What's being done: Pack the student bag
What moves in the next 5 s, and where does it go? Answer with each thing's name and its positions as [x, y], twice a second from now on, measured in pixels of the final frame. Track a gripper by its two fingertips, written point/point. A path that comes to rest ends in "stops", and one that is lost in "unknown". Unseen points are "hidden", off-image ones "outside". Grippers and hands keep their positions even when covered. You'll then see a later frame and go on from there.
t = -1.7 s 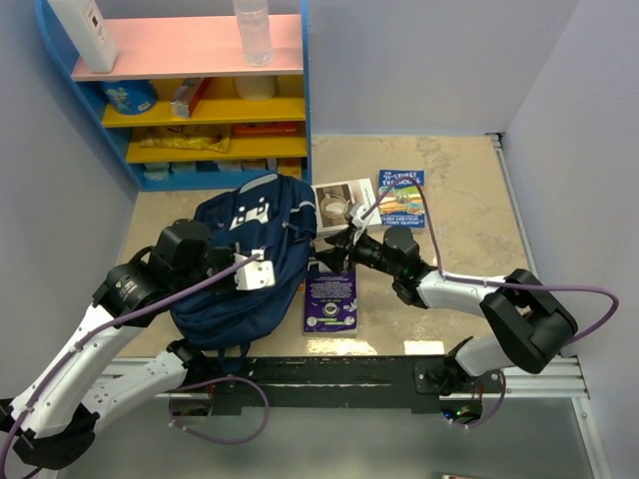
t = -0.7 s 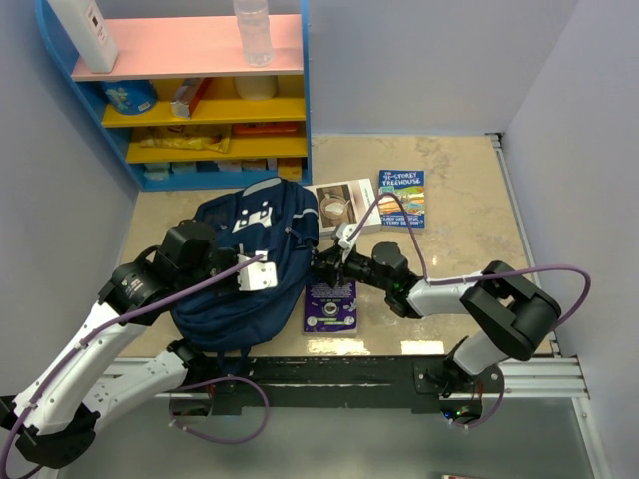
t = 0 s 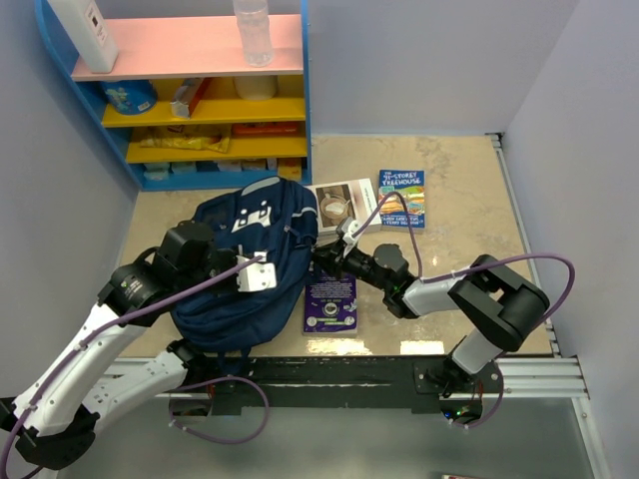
robot's right gripper: [309, 253]/[311, 250] [315, 265]/[315, 264] [318, 274]/[324, 268] [313, 297]/[318, 289] [313, 294]/[317, 286] [309, 294]/[315, 280] [303, 289]/[306, 279] [302, 286]/[303, 280] [304, 269]/[305, 267] [305, 270]/[306, 268] [305, 271]/[309, 262]

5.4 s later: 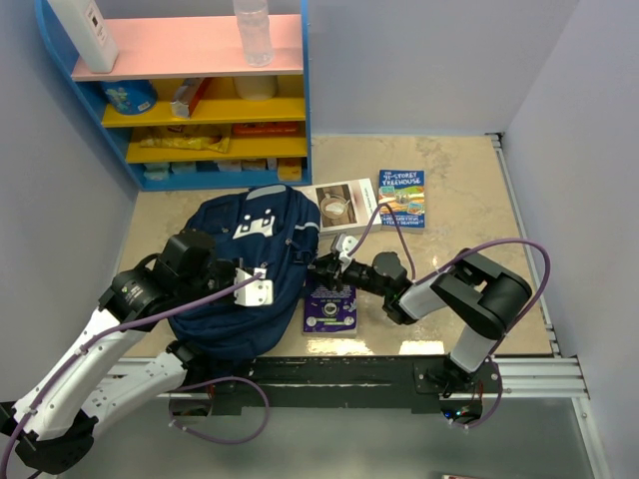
navy blue backpack: [244, 270] [244, 270] [244, 270] [244, 270] [244, 270] [242, 270] [242, 270] [246, 268] [249, 266] [254, 260] [257, 249]
white book with coffee cup photo: [340, 208] [340, 208] [340, 208] [340, 208] [340, 208] [340, 208] [340, 208] [340, 208] [340, 208] [345, 209] [354, 213]
robot's left gripper: [249, 278]/[249, 278] [249, 277]/[249, 277] [249, 278]/[249, 278] [250, 277]/[250, 277] [248, 277]/[248, 277] [248, 277]/[248, 277] [248, 276]/[248, 276] [259, 273]/[259, 273] [275, 273]/[275, 273] [293, 257]/[293, 257] [292, 235]/[292, 235]
robot's right gripper: [305, 269]/[309, 261] [307, 265]/[311, 257] [310, 278]/[314, 269] [310, 276]/[314, 269] [306, 274]/[310, 267] [300, 278]/[303, 271] [302, 271]/[302, 270] [300, 294]/[301, 294] [284, 332]/[284, 331] [268, 330]/[268, 329] [267, 313]/[267, 312]

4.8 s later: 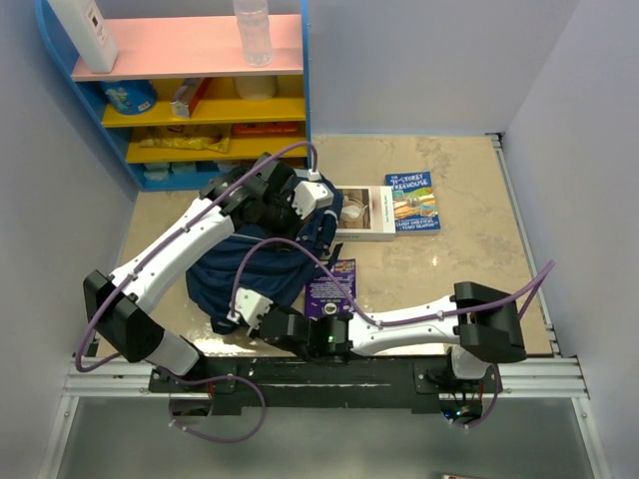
navy blue backpack: [260, 249] [254, 245] [255, 235] [255, 238] [251, 238] [249, 243] [248, 241] [248, 241] [247, 244] [243, 267] [252, 260]
robot's left gripper: [293, 243]/[293, 243] [264, 211]/[264, 211] [259, 204]/[259, 204] [290, 213]/[290, 213] [307, 215]/[308, 215] [279, 198]/[298, 228] [247, 261]/[247, 299] [245, 271]/[238, 302] [245, 282]/[245, 282] [242, 279]/[242, 279] [251, 291]/[251, 291]
robot's right gripper: [257, 316]/[258, 315] [270, 294]/[271, 293] [306, 249]/[306, 249] [330, 233]/[330, 232] [332, 263]/[332, 262] [327, 274]/[327, 274] [329, 275]/[329, 274] [328, 275]/[329, 274] [327, 273]/[328, 273] [324, 269]/[324, 268] [331, 274]/[331, 273]

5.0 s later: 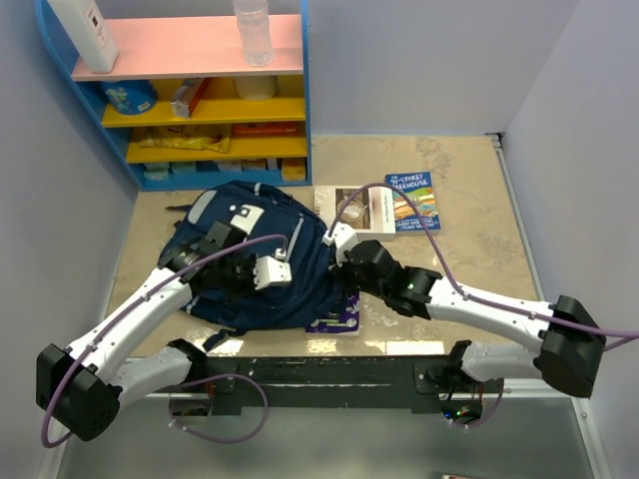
navy blue backpack: [253, 259] [260, 254] [260, 253] [262, 252] [252, 258] [229, 274] [230, 267] [226, 258] [228, 247] [238, 245] [242, 246]
white book with coffee cup photo: [354, 213] [354, 213] [357, 213] [363, 215] [364, 216] [364, 216] [364, 216] [364, 216] [364, 216] [368, 213] [369, 213]
robot's left gripper: [252, 289]/[252, 289] [262, 271]/[262, 271] [256, 267]/[256, 267] [257, 260]/[257, 260] [253, 257]/[253, 257] [267, 257]/[281, 283] [273, 253]/[284, 284] [276, 265]/[276, 265] [275, 251]/[275, 251] stops
robot's right gripper: [331, 275]/[332, 275] [322, 297]/[322, 296] [313, 318]/[313, 317] [295, 326]/[295, 325] [313, 283]/[313, 283] [321, 266]/[322, 265] [320, 268]/[320, 268] [316, 272]/[316, 272] [314, 272]/[314, 271] [298, 299]/[299, 299] [252, 310]/[252, 309]

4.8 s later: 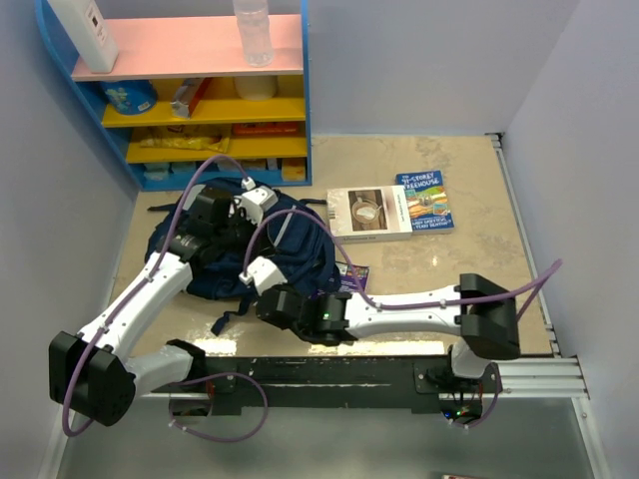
navy blue backpack: [242, 244] [243, 250] [229, 255] [223, 259] [218, 259] [217, 260] [216, 260] [212, 257] [215, 257] [218, 260] [216, 269]
purple paperback book: [336, 299] [336, 299] [336, 299] [336, 299] [336, 299] [335, 299] [332, 298] [328, 295] [327, 287] [330, 280] [324, 277]
robot's left gripper: [274, 247]/[274, 248] [272, 243]/[272, 243] [254, 254]/[254, 254] [233, 246]/[233, 246] [235, 263]/[235, 263] [239, 263]/[239, 263] [245, 270]/[245, 270] [260, 276]/[260, 276] [263, 275]/[263, 275] [251, 260]/[251, 260] [233, 266]/[233, 266]
robot's right gripper: [274, 302]/[274, 302] [238, 321]/[246, 311] [296, 249]/[312, 241] [326, 259]/[345, 254] [356, 289]/[378, 291] [348, 293]/[361, 295] [351, 291]/[357, 292] [345, 287]/[350, 288] [326, 281]/[331, 281] [337, 264]/[339, 264] [327, 257]/[328, 257]

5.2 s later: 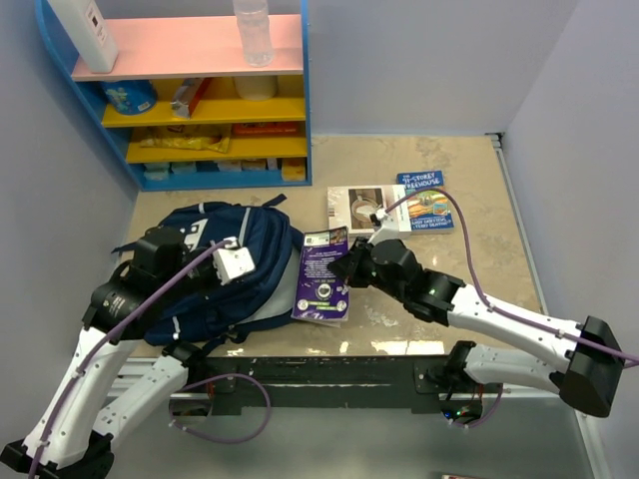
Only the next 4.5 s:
navy blue backpack: [215, 272] [220, 279] [211, 282] [200, 276] [198, 260] [180, 249] [179, 248] [178, 246] [179, 250] [186, 258]
purple paperback book: [323, 275] [279, 280] hidden hidden hidden hidden hidden hidden hidden hidden
robot's left gripper: [234, 265]/[234, 265] [242, 278]/[242, 278] [242, 284]/[242, 285] [233, 283]/[233, 283] [222, 254]/[222, 254] [197, 236]/[197, 236] [194, 232]/[194, 233] [197, 232]/[197, 232] [199, 233]/[199, 233] [206, 236]/[206, 236]
robot's right gripper: [330, 266]/[331, 266] [279, 266]/[280, 266] [237, 269]/[238, 269] [212, 268]/[237, 267] [283, 246]/[310, 240] [301, 272]/[331, 265] [269, 278]/[295, 257] [259, 294]/[277, 266] [269, 285]/[278, 273] [303, 298]/[303, 298]

